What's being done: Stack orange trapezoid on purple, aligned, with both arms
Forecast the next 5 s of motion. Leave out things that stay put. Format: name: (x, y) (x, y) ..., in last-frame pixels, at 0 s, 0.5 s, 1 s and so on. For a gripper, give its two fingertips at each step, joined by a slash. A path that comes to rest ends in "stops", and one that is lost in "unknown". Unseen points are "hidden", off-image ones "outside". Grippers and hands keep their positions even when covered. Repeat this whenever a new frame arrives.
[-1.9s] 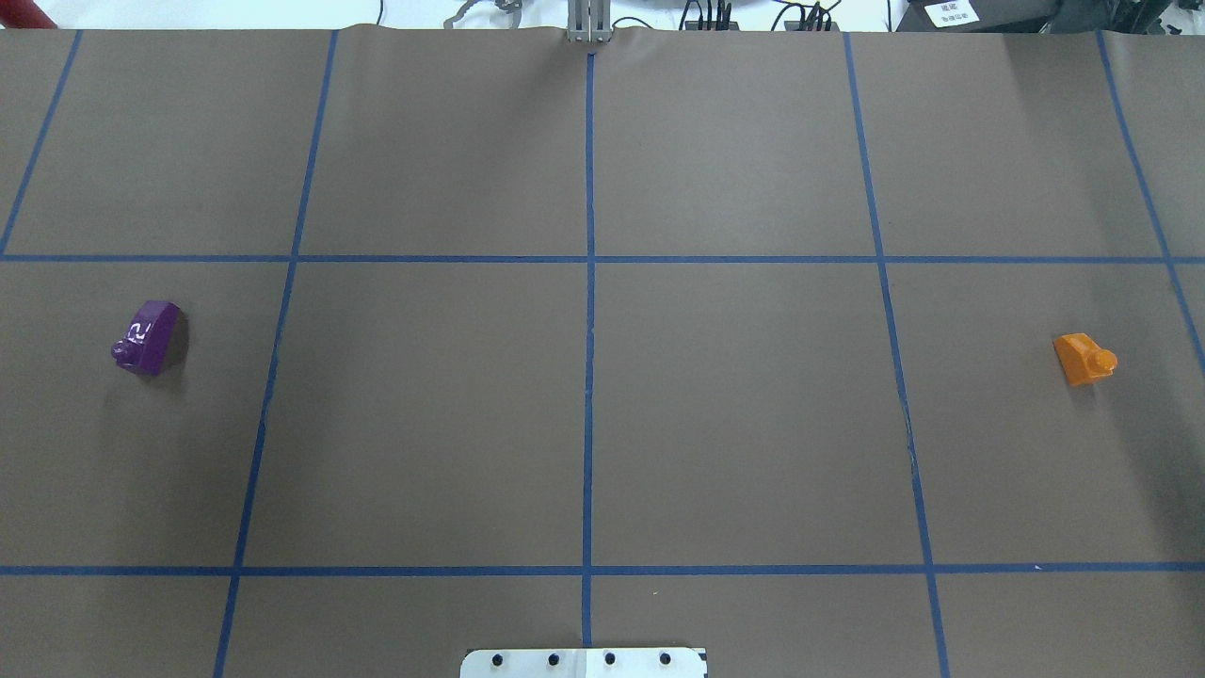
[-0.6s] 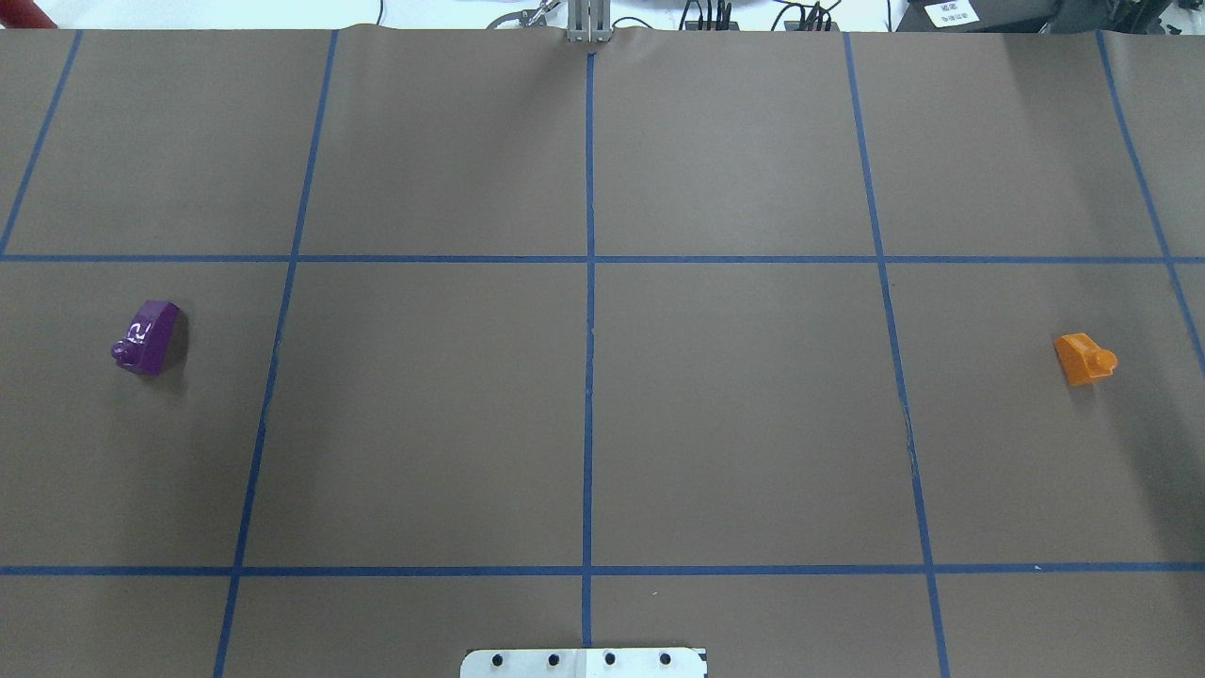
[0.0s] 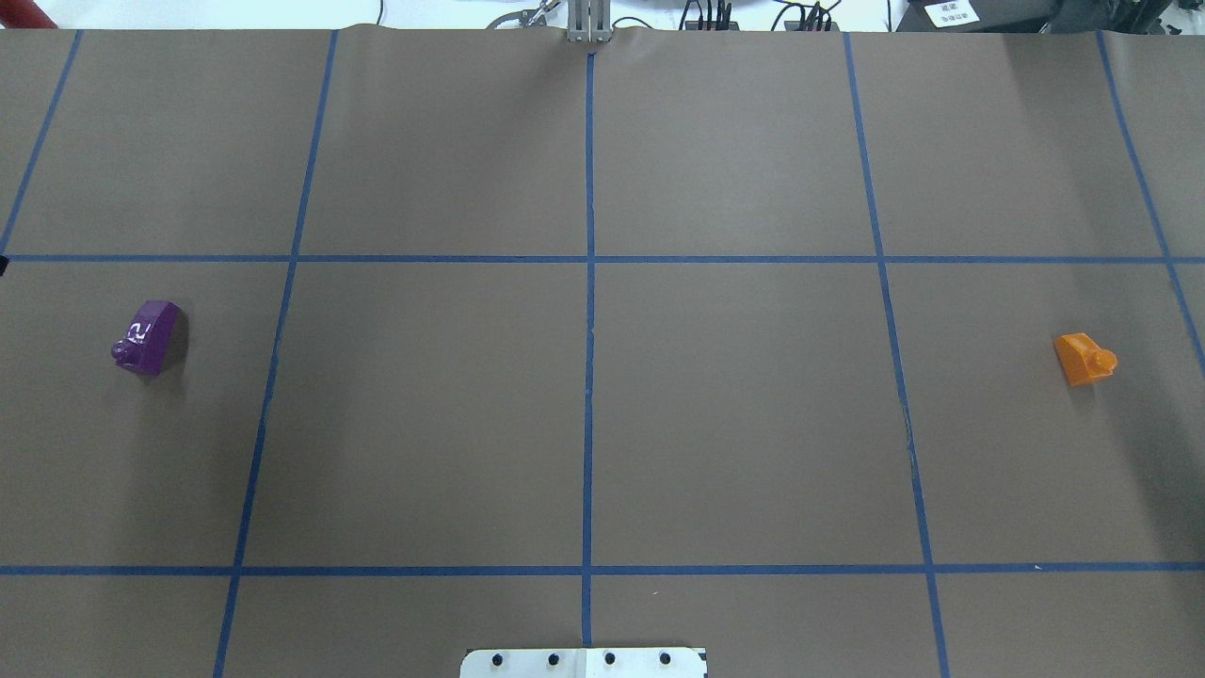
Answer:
purple trapezoid block: (147, 337) (147, 337) (147, 337) (147, 337) (147, 337) (187, 325) (364, 324) (530, 330) (586, 341) (588, 346) (590, 352)
robot's left gripper: outside/(13, 273) (32, 296)/(104, 309) (71, 325)/(142, 333) (97, 344)/(166, 352) (115, 356)/(162, 362) (207, 335)/(231, 335) (391, 333)/(416, 331) (542, 350)/(568, 349) (572, 362)/(598, 361) (573, 366)/(598, 366) (576, 373)/(601, 373)
robot's right gripper: outside outside outside outside outside stops

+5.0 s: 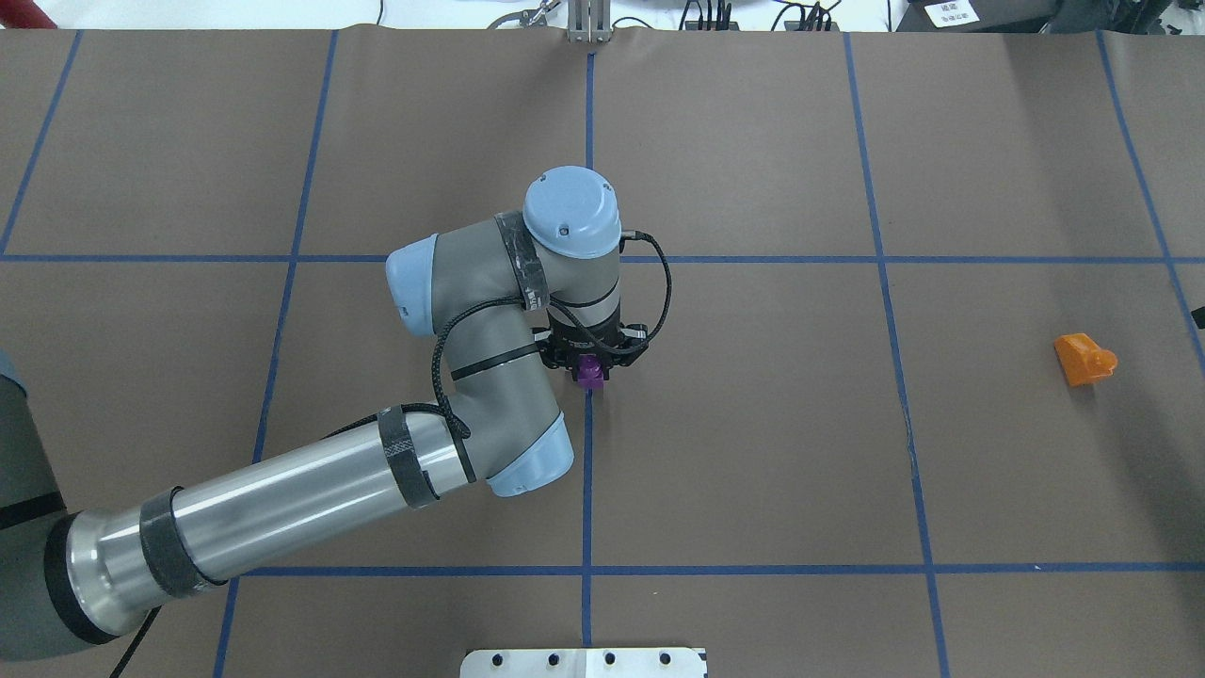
orange trapezoid block: (1084, 360) (1084, 360) (1084, 360) (1084, 360) (1084, 360) (1079, 355) (1070, 346) (1060, 337) (964, 296) (811, 305) (626, 345)
robot's left gripper: (576, 373)/(601, 372) (574, 377)/(604, 377) (563, 369)/(620, 368) (556, 334)/(627, 331) (556, 331)/(627, 327) (556, 329)/(627, 326) (555, 328)/(627, 325) (552, 319)/(624, 314) (451, 312)/(525, 311) (306, 308)/(377, 318) (260, 310)/(332, 321)
robot's right gripper: (1198, 320)/outside (1197, 320)/outside (1179, 316)/outside (1105, 319)/(1169, 312) (1080, 342)/(1145, 338) (1061, 355)/(1124, 345) (1062, 360)/(1104, 352) (1047, 342)/(1071, 338) (893, 291)/(918, 289) (697, 319)/(723, 318) (600, 354)/(627, 353)

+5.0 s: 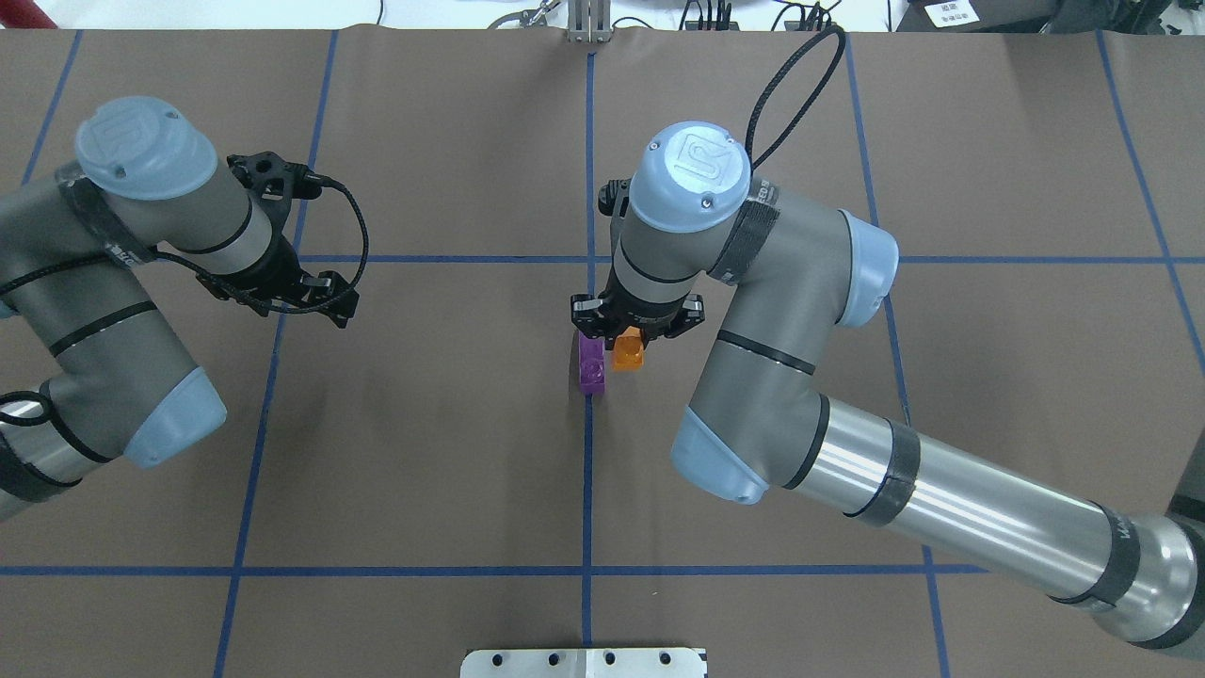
orange trapezoid block: (627, 345) (611, 350) (595, 355) (593, 357) (595, 358) (598, 363) stops
robot's left gripper: (262, 310)/(334, 321) (253, 312)/(325, 323) (254, 312)/(326, 323) (256, 311)/(329, 321) (258, 311)/(330, 321) (258, 311)/(330, 321) (259, 311)/(331, 321) (260, 310)/(332, 320) (260, 310)/(333, 320) (250, 303)/(322, 314) (89, 262)/(161, 284)
robot's right gripper: (602, 352)/(629, 351) (586, 362)/(613, 361) (577, 357)/(604, 356) (580, 358)/(607, 357) (583, 360)/(610, 358) (586, 365)/(612, 362) (586, 371)/(612, 368) (589, 372)/(614, 369) (581, 371)/(621, 367) (572, 339)/(645, 333) (769, 283)/(843, 286)

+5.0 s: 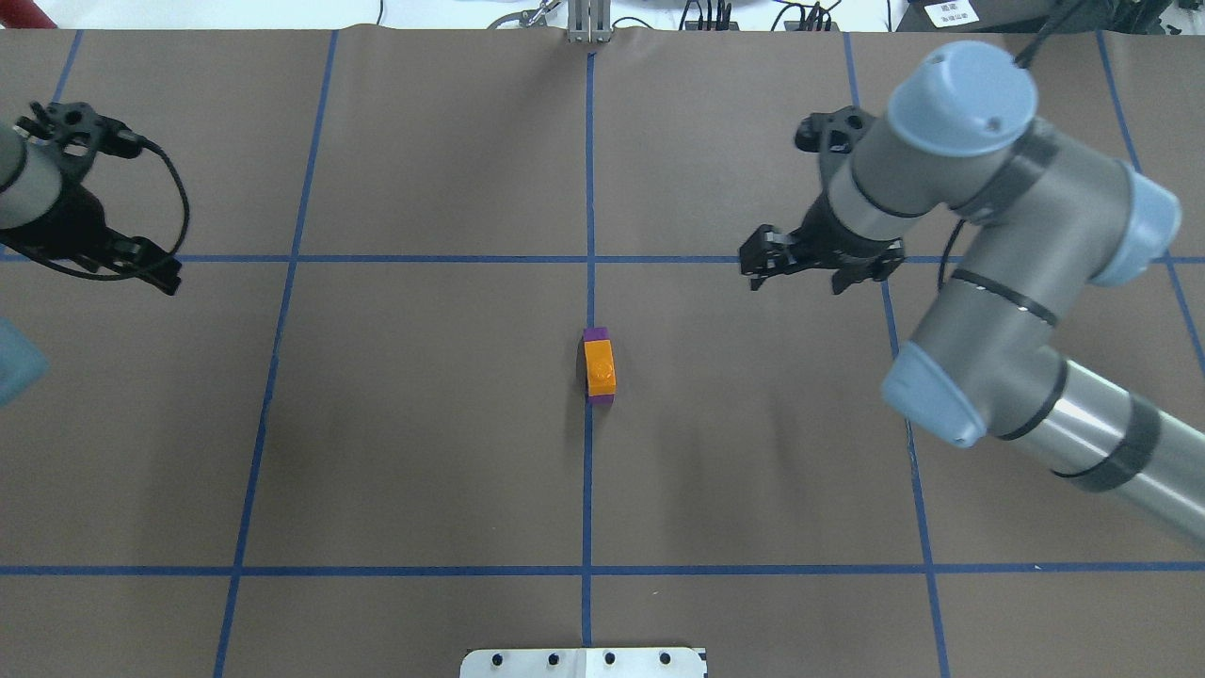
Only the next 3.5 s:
robot's left gripper: (104, 266)/(176, 287) outside outside stops
robot's right gripper: (751, 286)/(825, 288) (1004, 265)/(1080, 260) (1189, 280)/outside outside outside outside outside outside

